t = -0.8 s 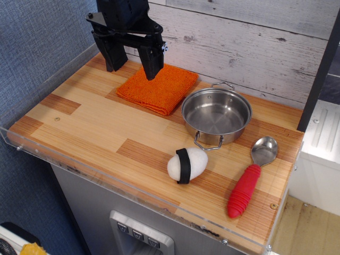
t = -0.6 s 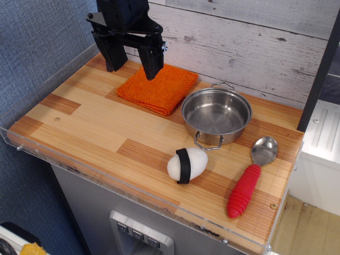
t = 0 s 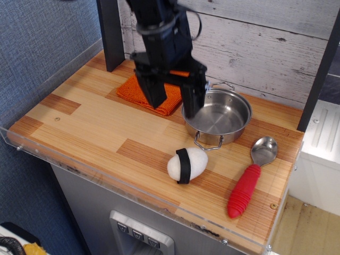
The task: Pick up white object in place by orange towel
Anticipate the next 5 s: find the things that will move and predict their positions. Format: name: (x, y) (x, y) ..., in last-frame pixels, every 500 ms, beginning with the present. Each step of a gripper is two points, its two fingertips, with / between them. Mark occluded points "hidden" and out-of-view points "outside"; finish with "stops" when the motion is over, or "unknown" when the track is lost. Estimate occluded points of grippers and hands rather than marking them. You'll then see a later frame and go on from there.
white egg-shaped sushi toy with black band: (188, 165) (188, 165) (188, 166) (187, 166) (171, 109) (146, 67) (137, 52) (141, 48) (130, 69) (97, 100) (78, 107)
black robot gripper: (157, 107)/(192, 116) (158, 152)/(195, 168) (163, 170)/(200, 187) (167, 176)/(196, 190) (155, 120)/(181, 128) (131, 79)/(157, 85) (123, 62)/(147, 69) (127, 58)/(150, 65) (118, 57)/(146, 65) (117, 58)/(151, 68) (127, 59)/(164, 72)

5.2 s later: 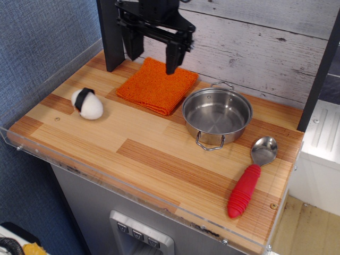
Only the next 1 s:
black robot gripper: (133, 59)/(171, 74) (142, 67)/(179, 79) (142, 74)/(180, 83)

